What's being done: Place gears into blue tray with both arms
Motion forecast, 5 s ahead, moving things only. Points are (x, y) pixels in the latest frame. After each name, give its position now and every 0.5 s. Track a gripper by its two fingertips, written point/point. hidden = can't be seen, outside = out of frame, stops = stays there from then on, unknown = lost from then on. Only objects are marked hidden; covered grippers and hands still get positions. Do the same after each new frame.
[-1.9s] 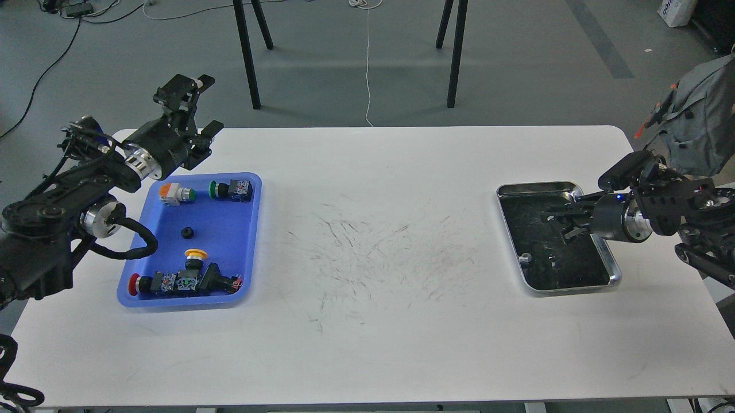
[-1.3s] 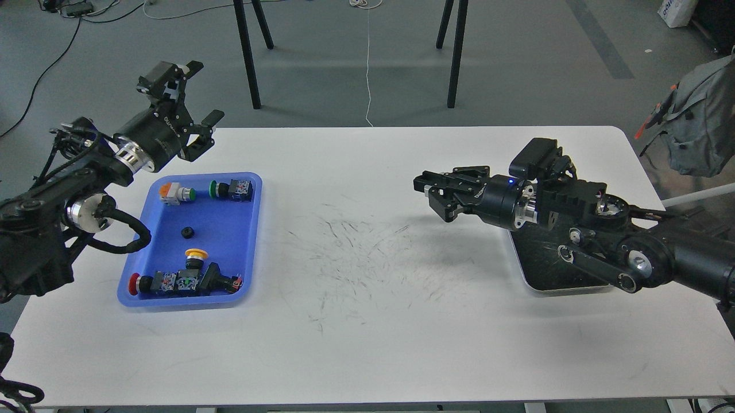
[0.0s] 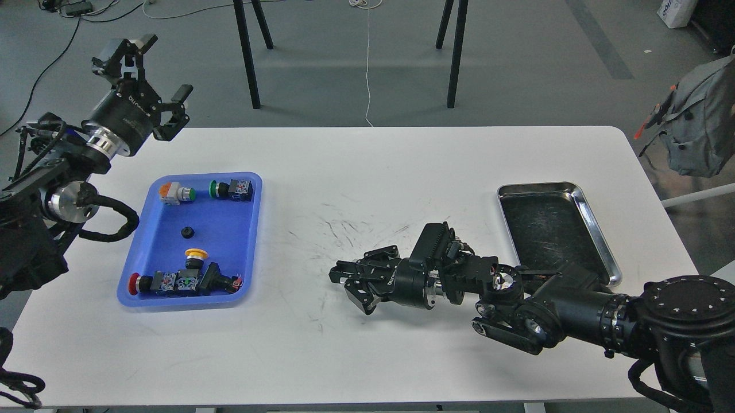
robot's left gripper: (151, 40)/(184, 85) (151, 40)/(184, 86) (150, 44)/(182, 89) (163, 53)/(193, 98) (234, 77)/(249, 121) (307, 151)/(303, 187) (324, 247)/(305, 261) (301, 249)/(279, 252) (302, 247)/(277, 236) (312, 273)/(291, 237) (347, 282)/(330, 240)
robot's right gripper: (334, 276)/(335, 275) (330, 287)/(340, 271) (320, 265)/(338, 243) (359, 135)/(386, 133) (491, 57)/(503, 86) (574, 67)/(571, 104) (602, 90)/(589, 129) (583, 107)/(570, 144) (579, 106)/(565, 143) (567, 107)/(555, 144) (579, 99)/(565, 136)

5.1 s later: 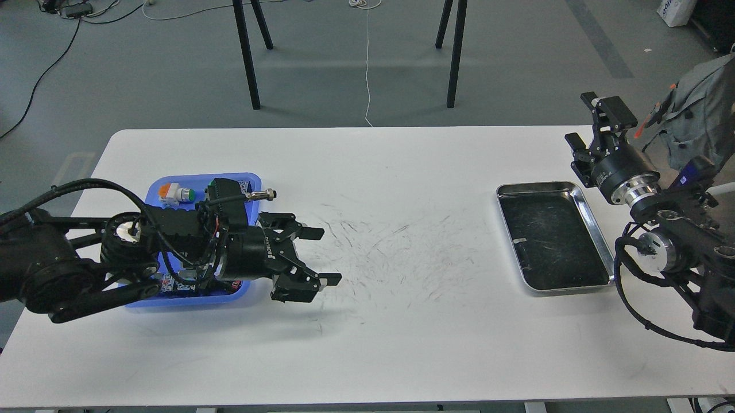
robot's left gripper: (345, 279)/(328, 237) (299, 299)/(290, 253) (296, 296)/(289, 249) (311, 302)/(308, 255) (327, 300)/(325, 253) (333, 282)/(327, 238) (331, 295)/(328, 255) (332, 288)/(329, 255) (325, 296)/(323, 266) (323, 292)/(322, 270) (324, 289)/(323, 274)
robot's right gripper: (583, 96)/(568, 133) (577, 110)/(563, 146) (573, 113)/(559, 149) (573, 112)/(558, 148) (580, 110)/(561, 146) (577, 114)/(560, 150) (573, 118)/(557, 154) (572, 119)/(556, 155) (568, 123)/(553, 159) (566, 125)/(551, 160) (560, 130)/(547, 165)

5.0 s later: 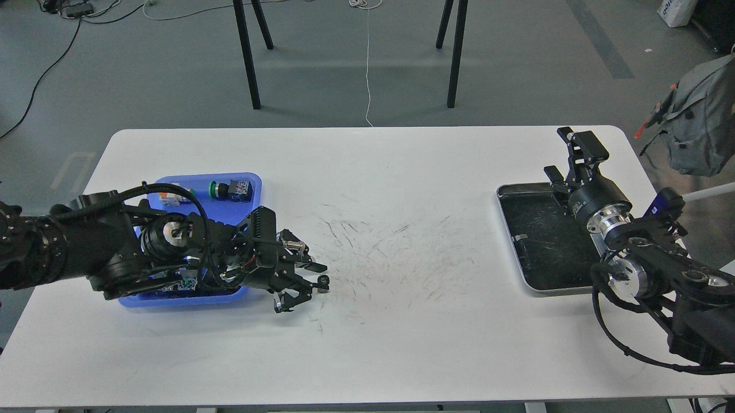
small black gear: (324, 280) (325, 278) (312, 258) (260, 208) (229, 219) (223, 228) (221, 230) stops
robot's left gripper: (324, 289)/(323, 274) (328, 285)/(327, 275) (322, 260)/(321, 252) (263, 209)/(259, 201) (232, 225)/(227, 217) (223, 230)/(218, 222) (228, 232)/(222, 224) (223, 236)/(217, 228) (222, 237)/(214, 226) (231, 219)/(212, 202) (209, 136)/(182, 143)
robot's right gripper: (560, 130)/(547, 165) (558, 130)/(546, 165) (558, 131)/(546, 166) (558, 129)/(545, 164) (558, 125)/(545, 161) (553, 107)/(536, 143) (559, 95)/(538, 131) (558, 97)/(538, 133) stops

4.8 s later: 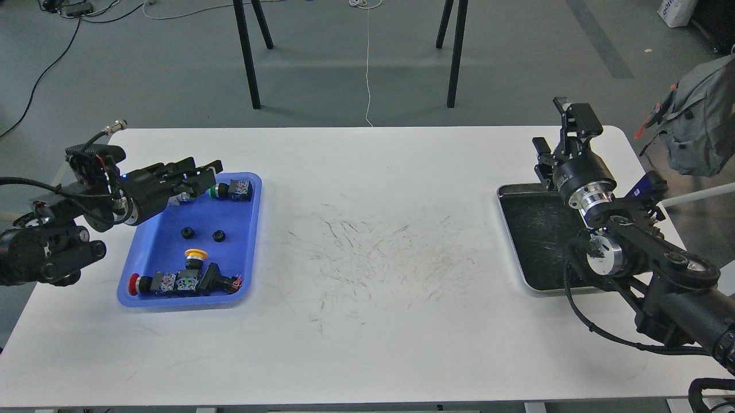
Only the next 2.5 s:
robot's left gripper: (219, 164)/(189, 161) (183, 93)/(167, 121) (156, 75)/(154, 115) (164, 63)/(178, 108) (158, 55)/(183, 100) (147, 51)/(176, 96)
robot's right gripper: (555, 100)/(535, 136) (551, 90)/(530, 128) (559, 78)/(538, 117) (551, 71)/(521, 112) (540, 74)/(502, 112) (525, 98)/(489, 135)

